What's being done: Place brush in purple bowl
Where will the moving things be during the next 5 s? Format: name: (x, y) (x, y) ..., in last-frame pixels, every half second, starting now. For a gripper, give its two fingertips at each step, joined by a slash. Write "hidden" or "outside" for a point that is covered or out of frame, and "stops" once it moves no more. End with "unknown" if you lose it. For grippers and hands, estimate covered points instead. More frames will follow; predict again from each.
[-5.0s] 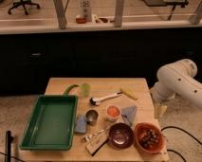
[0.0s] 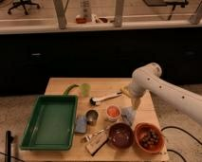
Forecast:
robot's right gripper: (134, 110)/(126, 91) (131, 107)/(122, 89) (130, 106)/(122, 89) (128, 106)/(121, 89) (127, 106)/(120, 89) (125, 105)/(120, 89) (125, 105)/(118, 89) (121, 104)/(112, 89) (117, 106)/(107, 91) (114, 106)/(105, 94) (109, 102)/(107, 99)

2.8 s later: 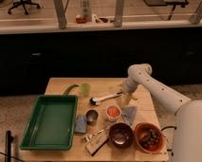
white dish brush with black bristles: (104, 98) (104, 98) (104, 98) (104, 98) (104, 99) (106, 99) (107, 100) (108, 100) (109, 100) (110, 100) (111, 100)
robot's right gripper: (125, 105)/(119, 89) (122, 104)/(115, 88) (118, 105)/(109, 90) (115, 106)/(105, 92) (111, 104)/(106, 98) (108, 101)/(108, 100) (109, 99)/(109, 99) (112, 96)/(111, 95) (115, 94)/(114, 93) (117, 94)/(116, 93) (118, 95)/(118, 94)

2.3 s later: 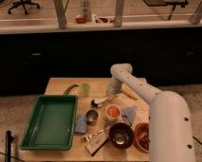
white dish brush with black bristles: (105, 99) (106, 99) (107, 100) (108, 100) (109, 100) (110, 100) (111, 100) (112, 101) (113, 101) (114, 101) (116, 103)
white cup with orange top: (113, 113) (113, 114) (114, 114) (114, 114) (114, 115) (114, 115) (115, 115) (115, 116) (115, 116) (116, 116) (117, 117)
robot's right gripper: (109, 102)/(107, 100) (109, 101)/(108, 100) (111, 97)/(110, 96) (113, 95)/(113, 94) (116, 93)/(116, 92) (117, 94)/(117, 93) (118, 95)/(117, 94) (118, 96)/(117, 95) (117, 97)/(116, 96) (118, 99)/(118, 98) (121, 101)/(120, 101)

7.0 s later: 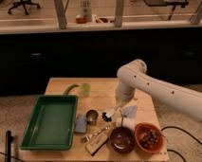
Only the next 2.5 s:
white dish brush with black bristles: (115, 110) (114, 115) (115, 121) (116, 127) (118, 132) (119, 135)
robot's right gripper: (121, 107)/(119, 106) (120, 111)/(118, 110) (120, 117)/(119, 116) (122, 123)/(120, 121) (123, 128)/(121, 127) (125, 132)/(123, 131)

